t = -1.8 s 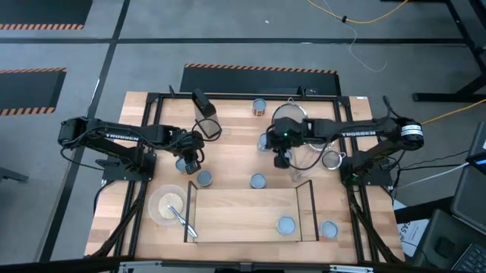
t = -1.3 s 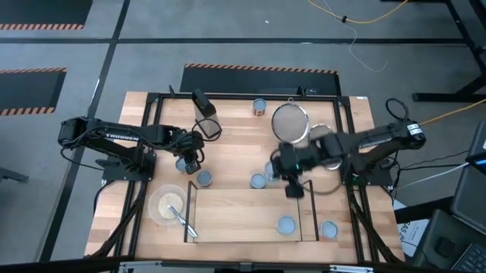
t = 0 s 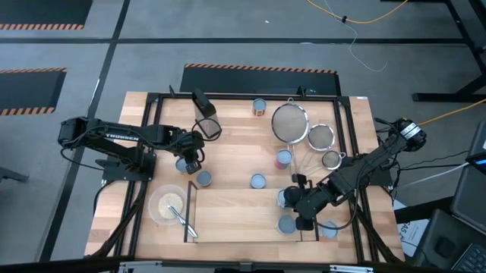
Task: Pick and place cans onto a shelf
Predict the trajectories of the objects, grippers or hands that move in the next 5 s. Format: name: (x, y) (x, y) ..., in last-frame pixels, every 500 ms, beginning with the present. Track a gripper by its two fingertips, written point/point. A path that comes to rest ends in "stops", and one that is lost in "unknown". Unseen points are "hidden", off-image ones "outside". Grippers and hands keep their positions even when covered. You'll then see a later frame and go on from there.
robot's left gripper: (197, 154)/(199, 157) (197, 154)/(199, 157) (197, 154)/(199, 157) (197, 154)/(199, 157) (202, 153)/(203, 156) (208, 152)/(209, 155) stops
robot's right gripper: (286, 206)/(286, 205) (286, 207)/(286, 204) (286, 208)/(286, 204) (289, 205)/(289, 201) (287, 198)/(286, 194) (282, 188)/(281, 182) (263, 146)/(264, 136) (250, 112)/(253, 104) (251, 112)/(254, 106) (254, 112)/(258, 106) (256, 110)/(260, 104)

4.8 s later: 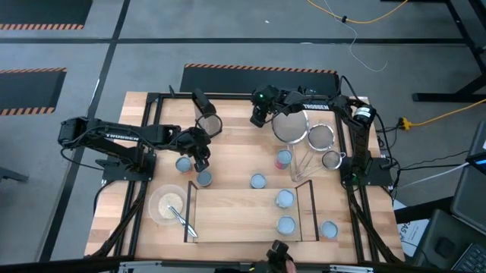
orange-labelled can: hidden hidden hidden (254, 130) (251, 172) (248, 197) stops
robot's left gripper: (209, 151)/(210, 154) (209, 151)/(210, 154) (209, 151)/(210, 154) (209, 151)/(210, 154) (209, 151)/(210, 154) (210, 151)/(211, 154) (210, 151)/(212, 154) (211, 151)/(212, 154) (211, 151)/(212, 154) (221, 156)/(222, 159) (234, 169)/(234, 173)
robot's right gripper: (256, 111)/(260, 104) (256, 113)/(260, 107) (256, 112)/(256, 112) (250, 133)/(250, 133) (248, 180)/(248, 180) (255, 205)/(255, 205) (253, 202)/(252, 202) (254, 203)/(253, 202) (255, 204)/(252, 200) (258, 203)/(254, 198) (267, 191)/(264, 186)

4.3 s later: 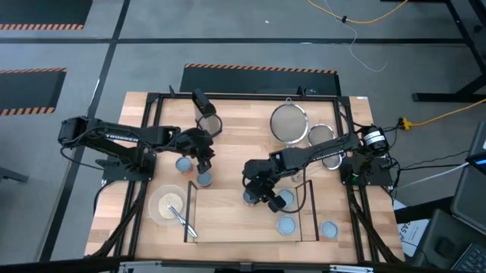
robot's left gripper: (215, 152)/(216, 155) (230, 162)/(230, 166) (243, 187)/(243, 191) (245, 211)/(244, 215) (245, 209)/(244, 212) (243, 205)/(242, 208) (243, 195)/(243, 199) (243, 188)/(243, 191) (240, 201)/(240, 205) (244, 195)/(244, 198) (244, 191)/(245, 194)
robot's right gripper: (255, 204)/(252, 200) (265, 196)/(261, 191) (266, 183)/(264, 179) (261, 182)/(259, 178) (258, 186)/(256, 181) (258, 188)/(256, 183) (259, 192)/(257, 187) (263, 196)/(261, 191) (261, 188)/(258, 184) (262, 194)/(259, 189) (268, 195)/(265, 191)

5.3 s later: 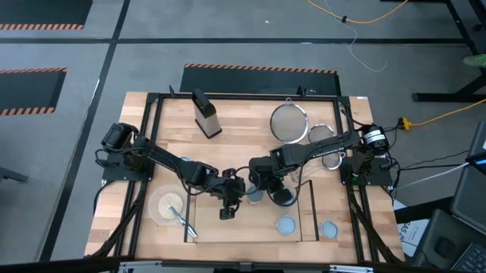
robot's left gripper: (242, 198)/(242, 201) (246, 196)/(246, 199) (247, 193)/(246, 197) (247, 192)/(247, 196) (246, 191)/(246, 195) (248, 191)/(248, 195) (250, 191)/(250, 194) (246, 192)/(246, 196) (248, 197)/(248, 201) (249, 193)/(249, 197) (243, 189)/(243, 193)

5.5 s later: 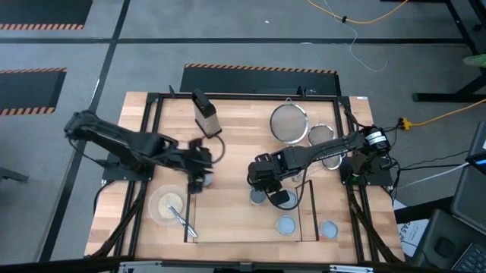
red-labelled can: hidden (184, 165) (184, 165) (184, 165) (184, 165) hidden hidden hidden (229, 177) hidden hidden
robot's left gripper: (212, 168)/(212, 172) (179, 156)/(180, 160) (175, 164)/(175, 169) (178, 167)/(177, 171) (178, 168)/(177, 172) (178, 169)/(178, 170) (177, 166)/(177, 166) (204, 153)/(204, 153) (225, 189)/(225, 189) (224, 202)/(224, 202) (224, 201)/(224, 203)

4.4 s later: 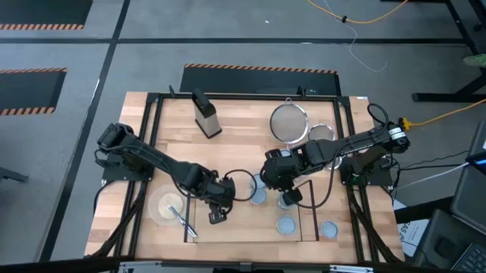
robot's left gripper: (224, 202)/(224, 202) (224, 201)/(224, 203) (226, 199)/(226, 202) (218, 183)/(218, 185) (215, 177)/(216, 179) (218, 181)/(218, 183) (217, 185)/(217, 187) (216, 190)/(216, 192) (213, 199)/(213, 201) (213, 195)/(213, 197) (216, 196)/(216, 198)
robot's right gripper: (273, 186)/(271, 181) (273, 186)/(270, 181) (271, 186)/(269, 181) (256, 190)/(253, 184) (240, 198)/(237, 193) (235, 200)/(233, 195) (231, 197)/(229, 192) (229, 194)/(228, 188) (229, 190)/(228, 184) (232, 192)/(230, 187) (233, 199)/(231, 193)

